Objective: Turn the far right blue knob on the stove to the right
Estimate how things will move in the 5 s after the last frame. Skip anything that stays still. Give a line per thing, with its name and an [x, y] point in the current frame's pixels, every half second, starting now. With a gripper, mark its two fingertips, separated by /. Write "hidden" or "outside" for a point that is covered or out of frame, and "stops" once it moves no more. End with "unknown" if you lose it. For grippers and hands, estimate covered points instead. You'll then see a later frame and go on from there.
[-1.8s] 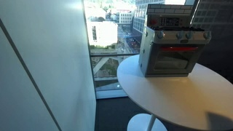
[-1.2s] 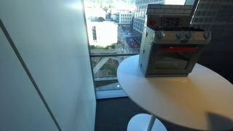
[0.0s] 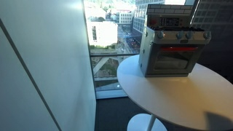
gripper: outside outside outside outside outside outside outside outside outside/[232, 21] outside/[224, 26] outside/[222, 28]

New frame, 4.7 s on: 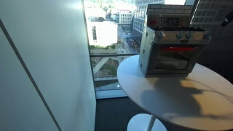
gripper: outside/[223, 27] outside/[220, 28] [225, 29]/[212, 29] [223, 30]/[210, 30] [221, 31]/[209, 31] [218, 32]/[209, 32] [217, 32]/[208, 32] [210, 33]/[209, 33] stops

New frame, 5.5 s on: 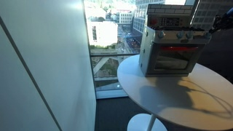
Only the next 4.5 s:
gripper: [211, 33]/[209, 32] [211, 33]/[209, 32] [211, 33]/[209, 32] [215, 34]/[209, 31] [219, 35]/[206, 30] [224, 35]/[210, 31] outside/[221, 31] outside outside outside

